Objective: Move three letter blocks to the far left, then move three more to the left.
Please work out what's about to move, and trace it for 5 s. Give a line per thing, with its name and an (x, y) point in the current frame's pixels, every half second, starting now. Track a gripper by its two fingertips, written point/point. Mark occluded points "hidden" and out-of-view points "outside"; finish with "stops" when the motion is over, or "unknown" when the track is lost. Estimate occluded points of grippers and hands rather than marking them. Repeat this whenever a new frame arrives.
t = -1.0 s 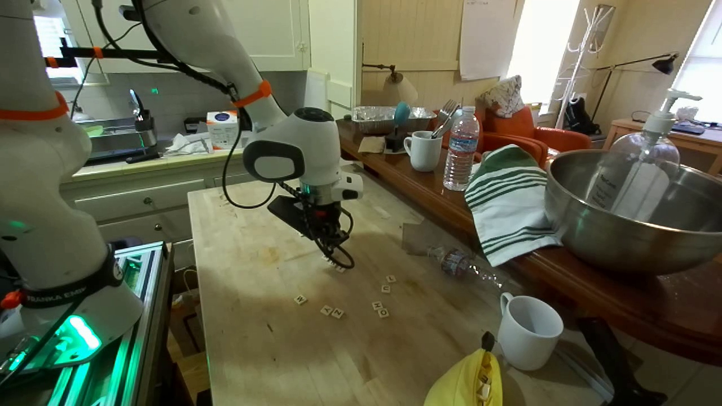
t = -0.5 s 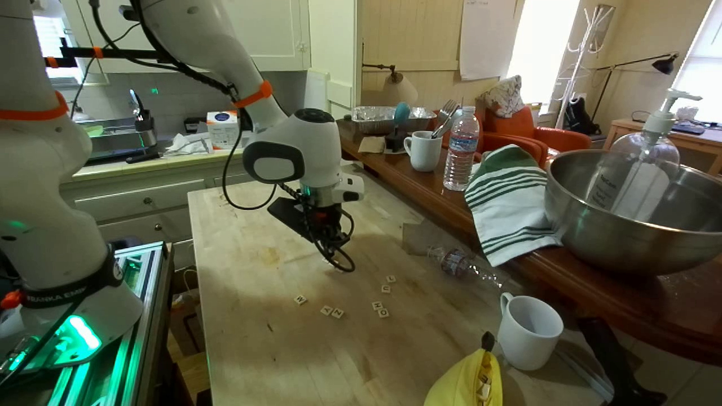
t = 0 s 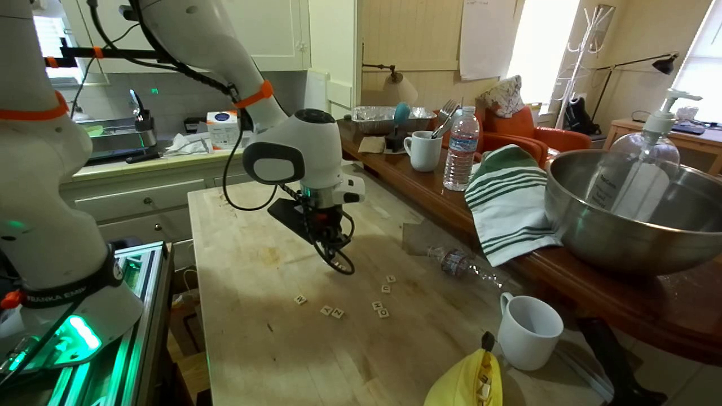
gripper: (331, 258)/(330, 258) (331, 259)/(331, 259) (332, 260)/(332, 260) (334, 259)/(334, 258) (341, 257)/(341, 257) (343, 264)/(343, 264) stops

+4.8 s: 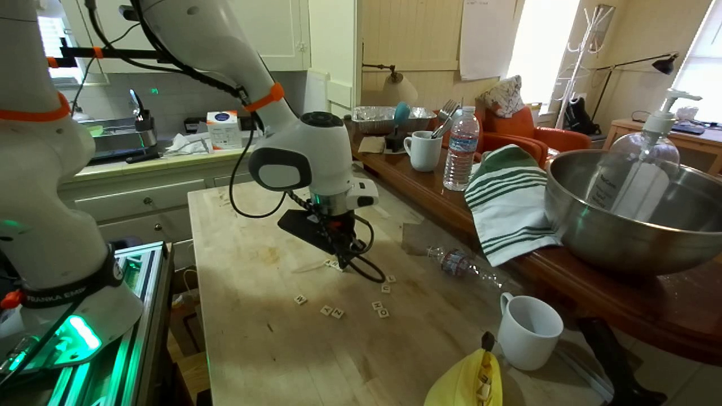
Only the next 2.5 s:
gripper: (344, 266)/(344, 265) (346, 261)/(346, 261) (349, 255)/(343, 252) (353, 254)/(331, 243) (346, 251)/(318, 237) (341, 243)/(314, 229)

